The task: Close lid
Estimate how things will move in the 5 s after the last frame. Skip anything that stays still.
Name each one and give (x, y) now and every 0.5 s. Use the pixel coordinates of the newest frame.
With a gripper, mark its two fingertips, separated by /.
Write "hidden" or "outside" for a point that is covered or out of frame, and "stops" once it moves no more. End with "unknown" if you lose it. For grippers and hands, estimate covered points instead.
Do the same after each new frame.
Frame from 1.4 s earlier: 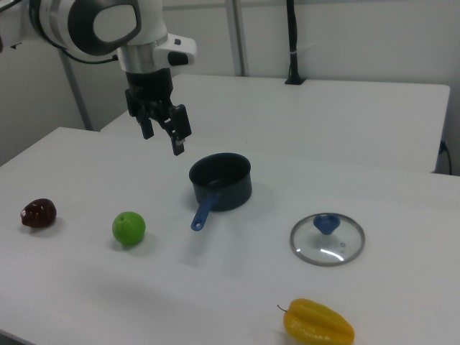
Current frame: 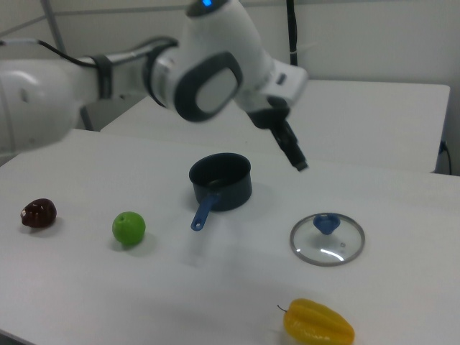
glass lid with blue knob: (328, 239) (328, 239) (328, 237) (327, 235) (327, 233) (319, 216) (311, 198) (284, 187) (258, 176) (232, 165) (226, 163)
gripper: (301, 166)/(286, 139) (339, 218)/(324, 191) (342, 233)/(327, 206) (335, 233)/(322, 207) (332, 232)/(322, 215) (340, 218)/(331, 202) (316, 197)/(308, 183) (268, 177)/(260, 165) (241, 156)/(234, 147) (235, 162)/(228, 153) (230, 160)/(223, 151)

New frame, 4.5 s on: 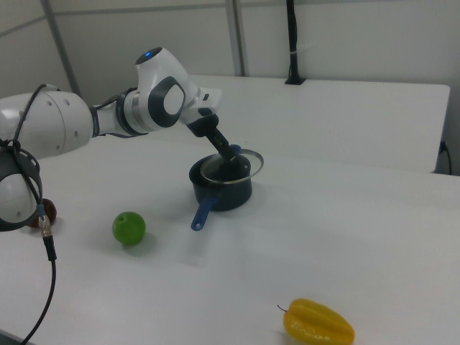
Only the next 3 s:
glass lid with blue knob: (232, 165) (227, 163) (220, 165) stops
gripper: (235, 162)/(228, 153) (231, 160)/(224, 151) (221, 162)/(215, 153) (219, 164)/(213, 155) (222, 165)/(214, 150) (223, 149)/(215, 131) (215, 145)/(199, 128)

